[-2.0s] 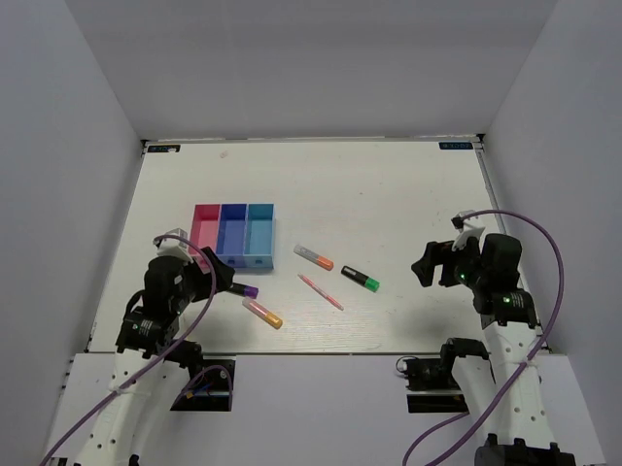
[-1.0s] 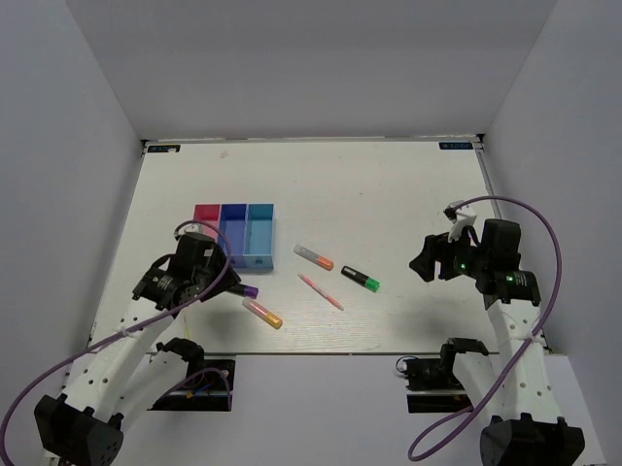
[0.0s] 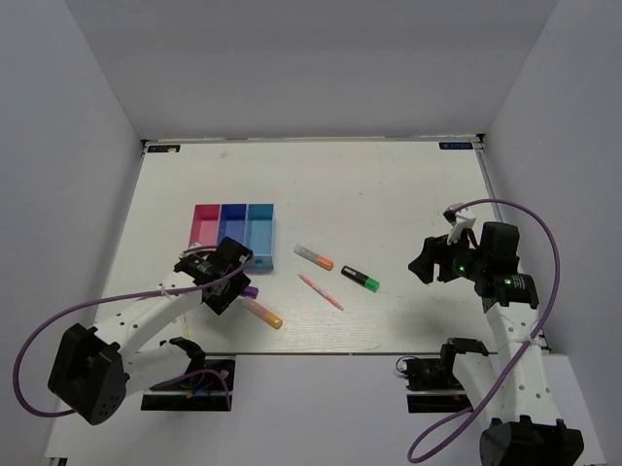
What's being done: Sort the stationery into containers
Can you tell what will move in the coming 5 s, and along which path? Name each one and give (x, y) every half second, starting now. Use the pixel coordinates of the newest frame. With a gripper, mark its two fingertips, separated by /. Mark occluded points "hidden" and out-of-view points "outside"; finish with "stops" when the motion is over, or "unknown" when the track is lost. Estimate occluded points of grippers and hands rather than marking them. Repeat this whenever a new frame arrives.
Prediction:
black highlighter with purple cap: (239, 289) (239, 289) (240, 288) (240, 287) (240, 287) (239, 289) (230, 302) stops
robot's left gripper: (226, 304)/(242, 288) (226, 304)/(237, 286) (227, 305)/(237, 287) (231, 299)/(240, 281) (233, 297)/(242, 280) (233, 300)/(241, 283) (221, 313)/(229, 297) (217, 317)/(225, 298) (218, 318)/(224, 298) (218, 320)/(222, 301) (218, 320)/(222, 303)

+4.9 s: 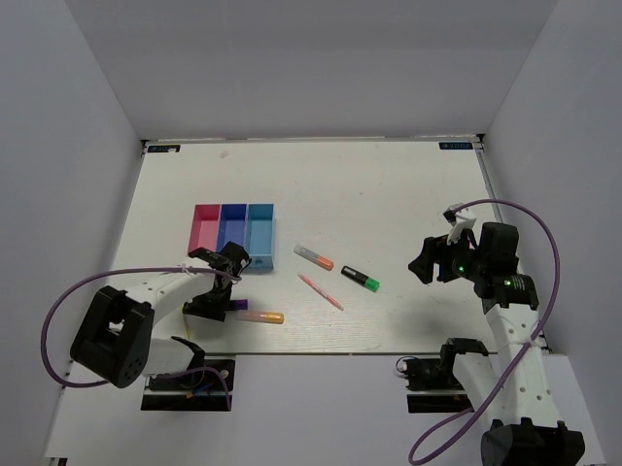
black highlighter with purple cap: (228, 305) (228, 307) (229, 309) (229, 309) (228, 310) (223, 293) (209, 250) (201, 233) (203, 238) hidden (205, 242)
robot's left gripper: (218, 320)/(222, 303) (218, 320)/(221, 306) (218, 320)/(224, 302) (219, 317)/(222, 307) (218, 313)/(223, 304) (211, 293)/(219, 287) (201, 238)/(211, 235) (190, 224)/(199, 224) (193, 224)/(207, 224) (213, 222)/(213, 222) (259, 281)/(282, 291)
robot's right gripper: (410, 264)/(432, 258) (410, 264)/(432, 258) (410, 264)/(432, 258) (410, 264)/(432, 258) (410, 264)/(432, 258) (415, 263)/(427, 259) (417, 263)/(417, 263) (408, 267)/(418, 262) (405, 269)/(419, 263) (413, 266)/(413, 266) (393, 278)/(405, 267)

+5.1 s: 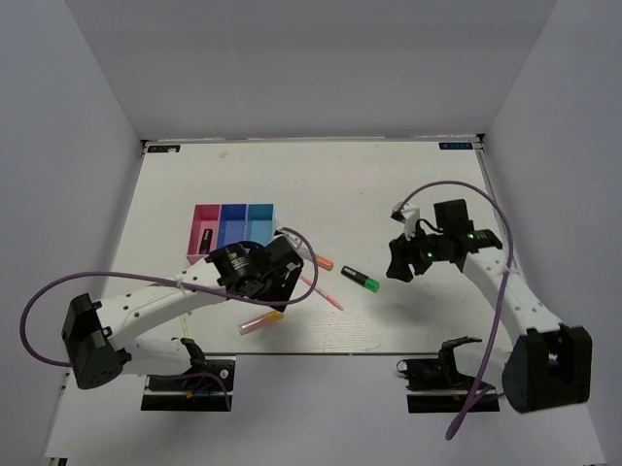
black highlighter with green cap: (360, 279) (360, 279) (360, 279) (359, 279) (330, 245) (257, 220) (221, 205) (204, 212) (202, 223) (213, 239) (213, 239)
robot's left gripper: (254, 288)/(280, 300) (237, 289)/(267, 300) (225, 296)/(255, 306) (220, 300)/(250, 309) (216, 299)/(246, 307) (209, 285)/(240, 289) (204, 282)/(236, 284) (203, 278)/(235, 279) (203, 279)/(235, 280) (207, 283)/(225, 284) (229, 292)/(254, 305)
robot's right gripper: (387, 274)/(399, 262) (360, 279)/(371, 263) (358, 285)/(367, 269) (358, 282)/(361, 276) (335, 259)/(339, 252) (252, 224)/(257, 221) (217, 205)/(222, 204) (201, 214)/(205, 211) (198, 224)/(201, 220) (200, 224)/(203, 219) (281, 189)/(297, 172)

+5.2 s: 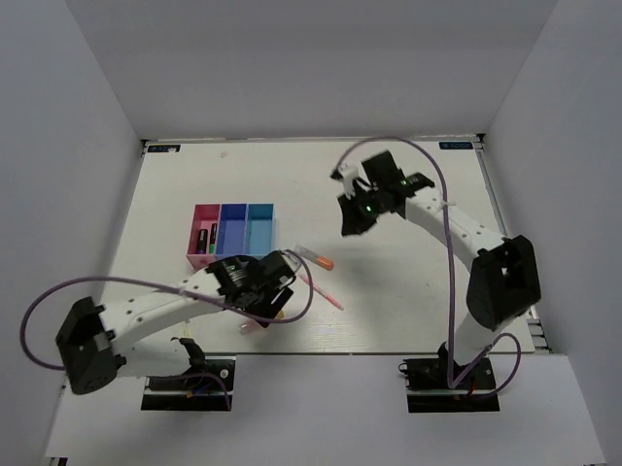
pink highlighter with yellow cap: (260, 321) (261, 322) (265, 318) (264, 282) (235, 218) (233, 232) stops
orange highlighter with grey cap: (314, 257) (314, 257) (314, 257) (314, 257) (314, 257) (314, 257) (314, 257) (314, 257) (315, 256) (317, 254) (302, 239)
robot's left gripper: (244, 298)/(265, 316) (263, 304)/(277, 319) (270, 313)/(275, 318) (272, 250)/(279, 254) (235, 202)/(243, 203) (222, 209)/(242, 210) (291, 230)/(302, 229) (305, 257)/(323, 245) (310, 258)/(322, 250) (314, 259)/(320, 256) (307, 240)/(314, 239)
robot's right gripper: (342, 234)/(342, 234) (375, 270)/(378, 268) (376, 269)/(381, 265) (376, 271)/(382, 266) (376, 272)/(385, 263) (374, 273)/(386, 262) (382, 266)/(390, 261) (385, 264)/(399, 256) (385, 264)/(400, 255) (387, 262)/(402, 253) (395, 257)/(395, 257)

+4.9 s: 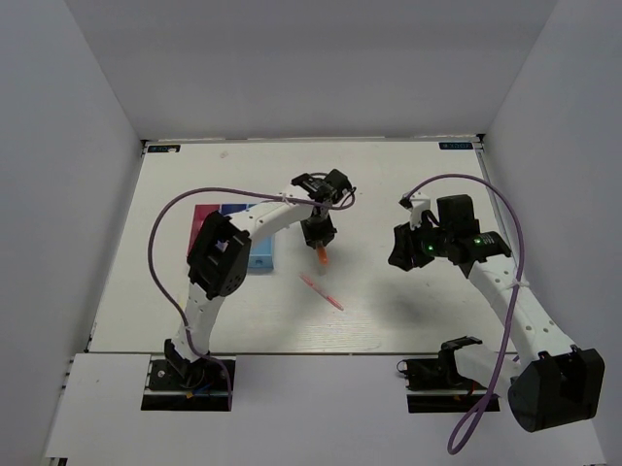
orange highlighter with grey cap: (319, 245) (245, 219) (227, 228) (234, 238) (239, 239) hidden hidden hidden (241, 239) stops
thin pink pen: (321, 292) (321, 292) (321, 292) (321, 292) (321, 292) (321, 293) (319, 296) (321, 295) (270, 238) (252, 227) (258, 233)
robot's left gripper: (315, 246)/(322, 244) (241, 216)/(249, 215) (220, 225)/(227, 225) (227, 225)/(227, 225) (288, 279)/(309, 278) (305, 293)/(323, 285) (313, 292)/(320, 289) (314, 291)/(316, 291) (271, 223)/(273, 223) (250, 211)/(252, 211) (251, 213)/(266, 214)

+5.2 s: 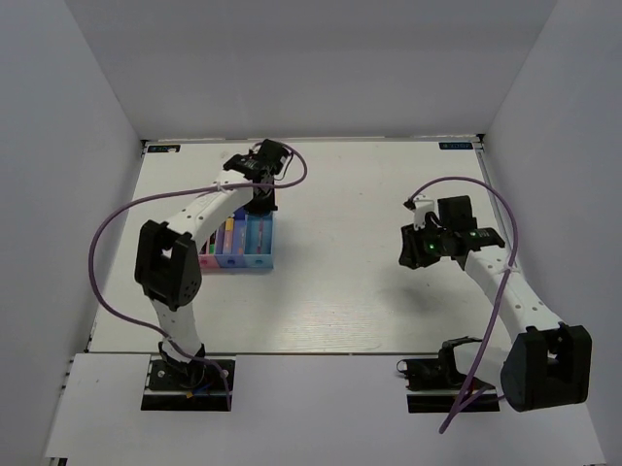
robot's left gripper: (260, 215)/(260, 215) (232, 272)/(264, 279) (226, 273)/(258, 282) (208, 263)/(242, 268) (262, 268)/(288, 280) (272, 275)/(300, 292) (285, 263)/(314, 279) (203, 279)/(229, 273) (187, 310)/(206, 299) (166, 317)/(186, 300) (177, 321)/(194, 306)
robot's right gripper: (401, 261)/(408, 258) (435, 256)/(445, 254) (447, 259)/(470, 255) (445, 247)/(447, 247) (424, 259)/(446, 251) (436, 268)/(452, 261) (440, 270)/(457, 265) (442, 271)/(457, 269) (429, 277)/(442, 272) stops

